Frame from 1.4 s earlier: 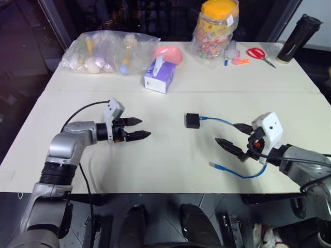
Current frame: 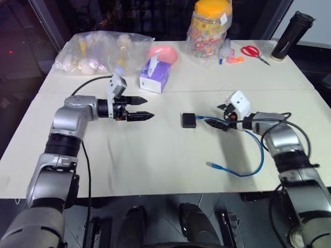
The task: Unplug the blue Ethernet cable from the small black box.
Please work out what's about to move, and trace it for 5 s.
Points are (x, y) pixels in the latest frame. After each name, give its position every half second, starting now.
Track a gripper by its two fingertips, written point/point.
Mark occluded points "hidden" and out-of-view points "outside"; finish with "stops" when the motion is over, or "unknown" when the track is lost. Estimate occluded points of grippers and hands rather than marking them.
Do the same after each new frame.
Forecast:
small black box: (189, 120) (186, 111) (186, 98) (185, 86) (183, 86) (183, 87) (183, 86) (182, 84) (169, 81) (176, 87) (183, 95)
blue Ethernet cable: (237, 148) (234, 141) (233, 134) (232, 127) (233, 125) (237, 124) (238, 122) (240, 122) (250, 127) (253, 137) (245, 151)
left gripper: (148, 101)/(155, 115) (158, 100)/(164, 112) (171, 94)/(176, 102) (184, 87)/(188, 92) (182, 87)/(186, 89) (181, 87)/(184, 87) (180, 86)/(183, 84) (181, 84)/(183, 82) (167, 82)/(168, 80) (174, 87)/(176, 87) (181, 94)/(185, 97)
right gripper: (217, 106)/(204, 120) (206, 101)/(197, 112) (202, 91)/(197, 99) (198, 81)/(197, 87) (194, 80)/(193, 84) (193, 79)/(190, 81) (193, 77)/(190, 76) (196, 76)/(193, 74) (218, 75)/(216, 72) (229, 87)/(225, 85) (226, 108)/(218, 105)

